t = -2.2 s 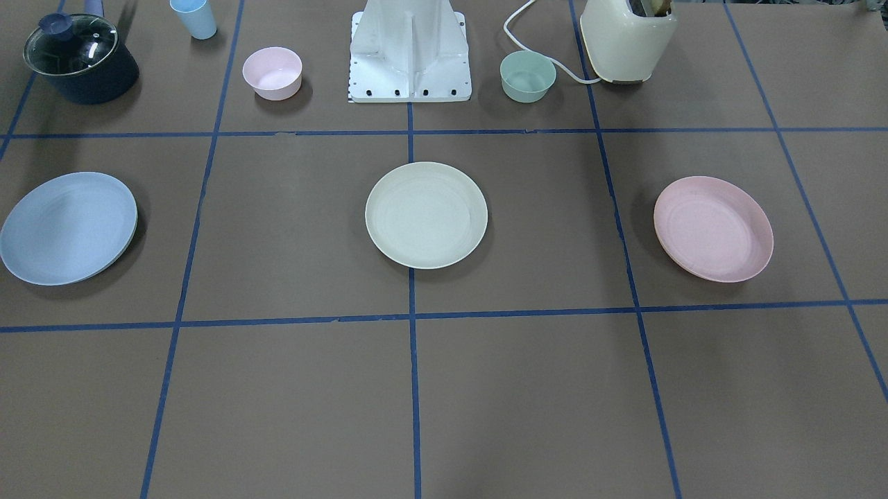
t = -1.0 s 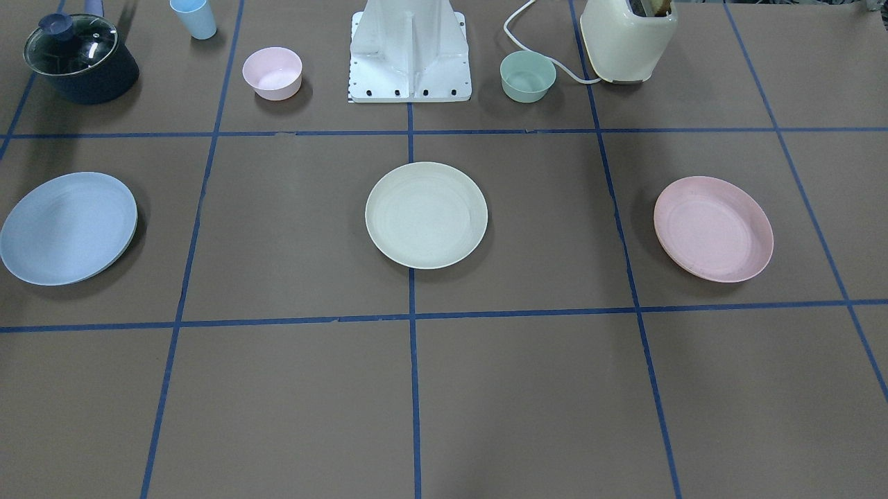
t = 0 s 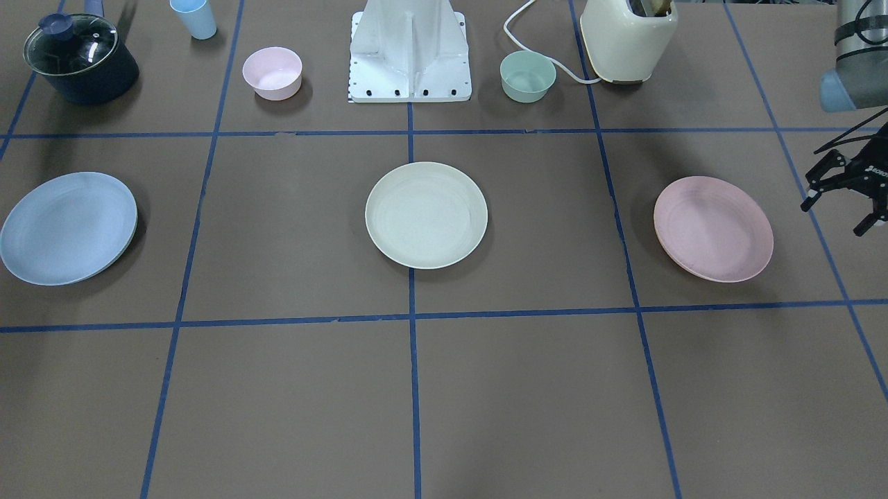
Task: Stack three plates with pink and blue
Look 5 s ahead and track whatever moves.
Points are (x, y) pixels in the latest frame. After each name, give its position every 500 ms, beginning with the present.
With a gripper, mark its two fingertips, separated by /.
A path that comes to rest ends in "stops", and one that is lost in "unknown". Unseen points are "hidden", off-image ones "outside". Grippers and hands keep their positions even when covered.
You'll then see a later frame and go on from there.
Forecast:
pink plate: (713, 229) (713, 229) (710, 228) (701, 224) (691, 221) (621, 203) (498, 173) (434, 183) (423, 195) (426, 204) (427, 212)
robot's left gripper: (857, 233)/(807, 210) (814, 247)/(766, 231) (786, 251)/(751, 240) (764, 248)/(759, 246) (737, 235)/(735, 234) (694, 209)/(692, 207) (574, 189)/(572, 188) (487, 195)/(485, 194) (484, 205)/(482, 204) (491, 212)/(485, 211) (529, 219)/(492, 206)

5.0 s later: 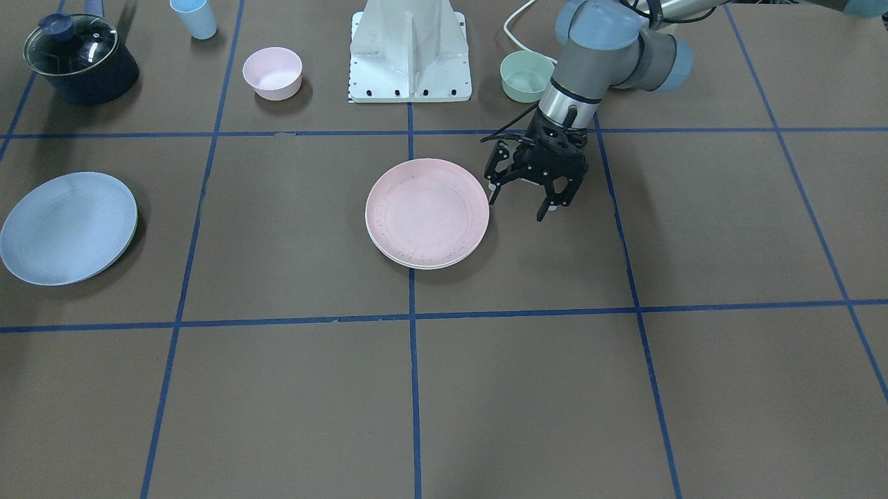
blue plate: (68, 229) (68, 229) (68, 228) (73, 222) (79, 216) (96, 218) (114, 219) (133, 220) (246, 216) (360, 211) (419, 209)
robot's left gripper: (532, 219)/(494, 205) (597, 218)/(548, 194) (607, 216)/(558, 193) (608, 217)/(559, 194) (609, 217)/(560, 195) (609, 217)/(560, 194) (610, 216)/(561, 193) (682, 229)/(628, 202) (886, 244)/(816, 214) outside outside
robot's right gripper: outside (7, 201)/outside (37, 210)/outside (39, 227)/(9, 233) (37, 234)/(29, 236) (35, 227)/(33, 228) (41, 220)/(39, 220) (109, 237)/(108, 238) (227, 244)/(225, 244) (328, 215)/(326, 215) (367, 201)/(365, 201)

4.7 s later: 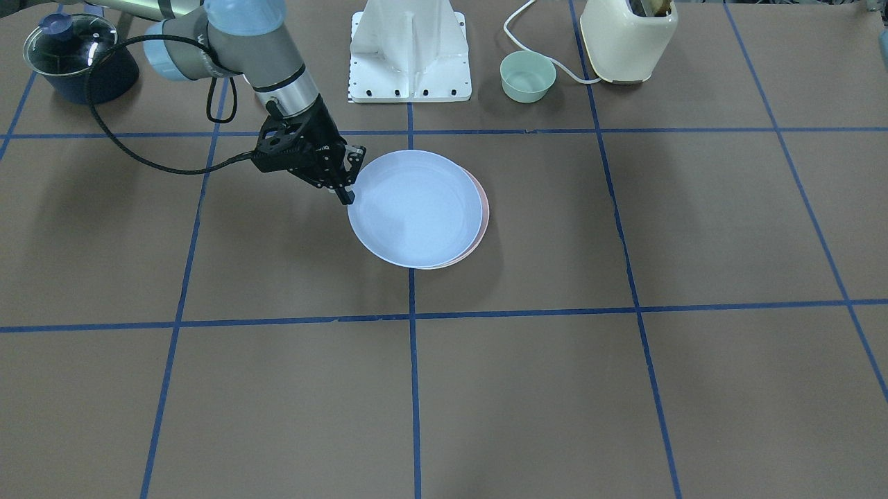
robot's right gripper: (354, 205)/(352, 205) (373, 200)/(371, 201) (382, 200)/(359, 203) (342, 208)/(291, 208) (158, 265)/(94, 271) outside outside outside stops

